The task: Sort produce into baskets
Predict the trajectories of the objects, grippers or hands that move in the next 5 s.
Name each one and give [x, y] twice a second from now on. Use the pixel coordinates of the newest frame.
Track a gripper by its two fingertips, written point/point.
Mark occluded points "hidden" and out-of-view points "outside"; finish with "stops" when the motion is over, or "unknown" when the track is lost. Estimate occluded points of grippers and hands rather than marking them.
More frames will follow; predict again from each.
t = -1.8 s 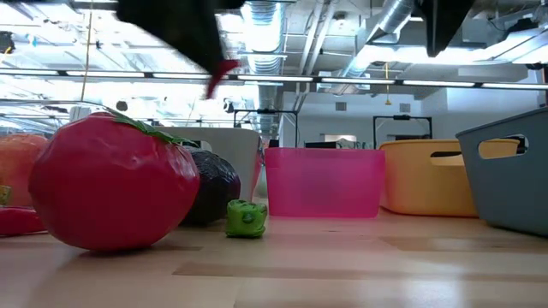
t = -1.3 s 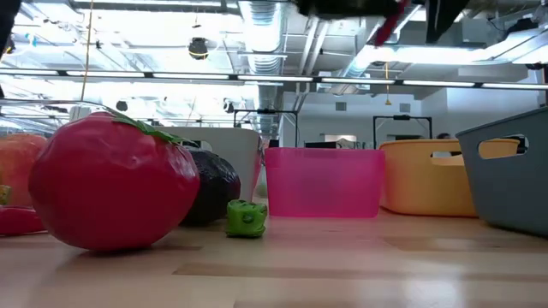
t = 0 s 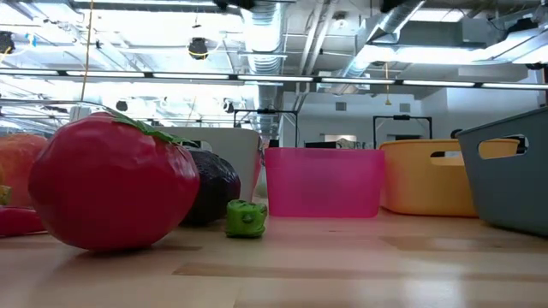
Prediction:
yellow-orange fruit: [1, 176] [1, 176] [1, 176] [1, 176] [1, 176] [1, 176] [1, 176] [1, 176] [1, 176] hidden [1, 43]
robot's left gripper: [263, 12]/[257, 1] outside [129, 10]/outside [146, 23]/outside [91, 22]/outside outside [6, 56]/outside outside outside outside outside
robot's right gripper: outside/[388, 16] outside outside/[333, 3] outside/[332, 6] outside/[332, 6] outside/[333, 4] outside/[333, 4] outside/[333, 4] outside/[333, 4] outside/[333, 4] outside/[336, 13]

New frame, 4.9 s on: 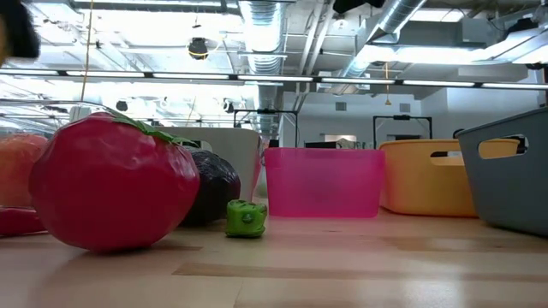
yellow-orange fruit: [1, 43] hidden [175, 1] [193, 3] hidden hidden hidden hidden hidden hidden [352, 38]
robot's left gripper: outside outside outside [217, 11]/outside outside outside outside outside outside outside outside
robot's right gripper: outside/[337, 11] outside/[328, 14] [311, 2]/[316, 41] outside/[299, 30] outside outside outside outside outside outside outside

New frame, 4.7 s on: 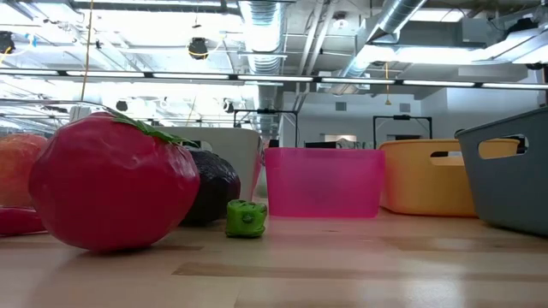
yellow-orange fruit: hidden [352, 38] [519, 50] [539, 46] hidden hidden hidden hidden hidden hidden hidden
robot's left gripper: outside [236, 12]/outside [233, 14]/outside [232, 13]/outside [227, 10]/outside outside [198, 44]/outside [188, 108]/[102, 74] [178, 119]/[95, 98] [174, 163]/[86, 161] [168, 167]/[98, 166]
robot's right gripper: outside outside/[323, 23] [534, 22]/[502, 52] outside/[546, 46] outside/[542, 50] outside/[535, 54] outside/[523, 48] outside/[516, 43] outside/[510, 39] outside/[504, 37] outside/[502, 36]

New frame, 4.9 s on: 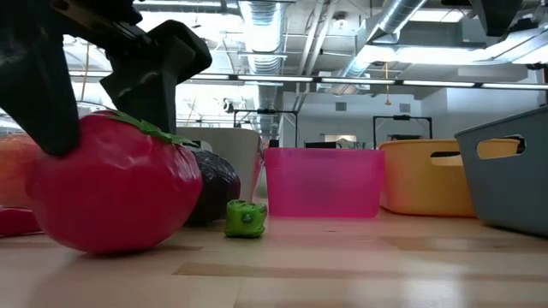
red tomato with green leaves: [114, 182] [117, 138] [122, 82] [114, 45] [111, 67] [95, 71] [80, 73] [75, 86] [73, 122] [67, 164] [66, 172]
robot's left gripper: [171, 166]/[96, 165] [167, 164]/[102, 162] [174, 79]/[109, 49] [140, 37]/[99, 31] [135, 68]/[99, 72] [136, 49]/[105, 49] [96, 71]/[67, 74] [101, 78]/[75, 81] [98, 78]/[65, 81] [105, 70]/[59, 71] [125, 19]/outside
robot's right gripper: outside/[502, 36] outside/[502, 36] outside/[502, 36] outside/[502, 35] outside/[501, 35] outside/[500, 35] outside/[500, 35] outside/[498, 33] outside/[498, 33] outside/[468, 37] outside

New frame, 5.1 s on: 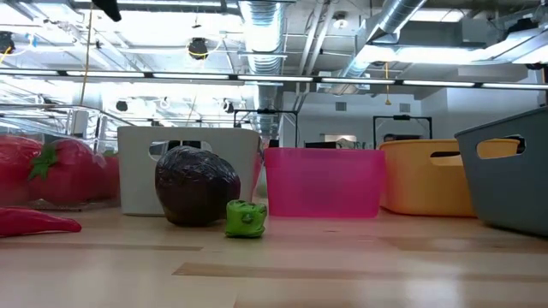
green pepper: [246, 219] [246, 219] [246, 219] [246, 219] [249, 219] [258, 218] [292, 128] [382, 38] [416, 107] hidden hidden
robot's left gripper: [122, 18]/outside [117, 18]/outside [118, 12]/outside [119, 11]/outside [120, 8]/outside [120, 7]/outside [121, 7]/outside [121, 5]/outside [122, 5]/outside outside [71, 63]/outside
robot's right gripper: outside outside/[308, 40] [212, 104]/[272, 156] [212, 171]/[269, 190] [225, 244]/[274, 237] [242, 241]/[261, 238] [269, 150]/[283, 157] [395, 32]/[396, 38] [416, 55]/[417, 56] [403, 67]/[410, 67] [395, 60]/[403, 64]

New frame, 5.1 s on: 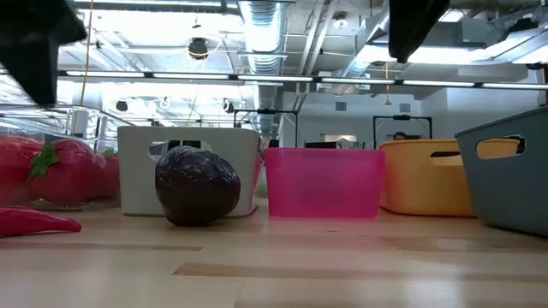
long red chili pepper: [29, 222] [29, 222] [29, 222] [28, 222] [52, 185] [189, 105] [332, 48] [413, 27] hidden hidden hidden
robot's left gripper: [56, 94]/outside [51, 160]/[17, 158] [34, 226]/outside [29, 230]/[9, 241] [30, 225]/[26, 227] [173, 129]/[172, 128] [356, 26]/[358, 22] [418, 46]/[420, 43] [418, 86]/[434, 73] [397, 31]/[405, 19] outside
robot's right gripper: [395, 60]/[403, 64] [383, 56]/[393, 63] [381, 55]/[390, 62] [383, 56]/[389, 62] [390, 56]/[393, 62] outside/[421, 8] outside outside outside outside [437, 33]/[437, 35]

